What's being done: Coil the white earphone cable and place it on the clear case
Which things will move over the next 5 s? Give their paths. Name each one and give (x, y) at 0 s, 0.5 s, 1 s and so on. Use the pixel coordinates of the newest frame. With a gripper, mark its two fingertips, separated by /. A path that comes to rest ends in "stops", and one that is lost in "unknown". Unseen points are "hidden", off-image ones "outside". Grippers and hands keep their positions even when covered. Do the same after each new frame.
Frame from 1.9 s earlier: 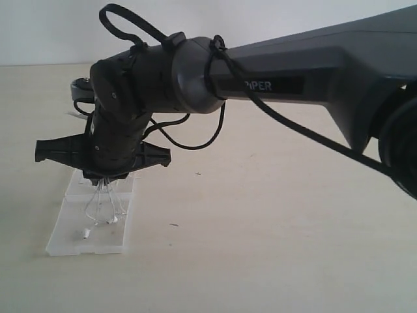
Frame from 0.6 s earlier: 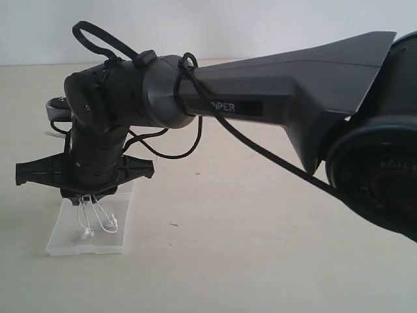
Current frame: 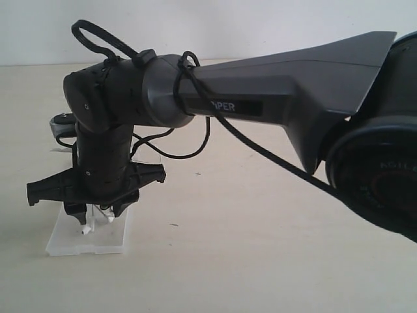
black robot gripper: (83, 225)/(117, 217) (83, 254)/(118, 239) (108, 203)/(141, 187) (138, 133)/(171, 115) (182, 104)/(211, 83) (235, 132)/(259, 106) (243, 138)/(267, 113) (250, 143)/(274, 118) outside outside outside

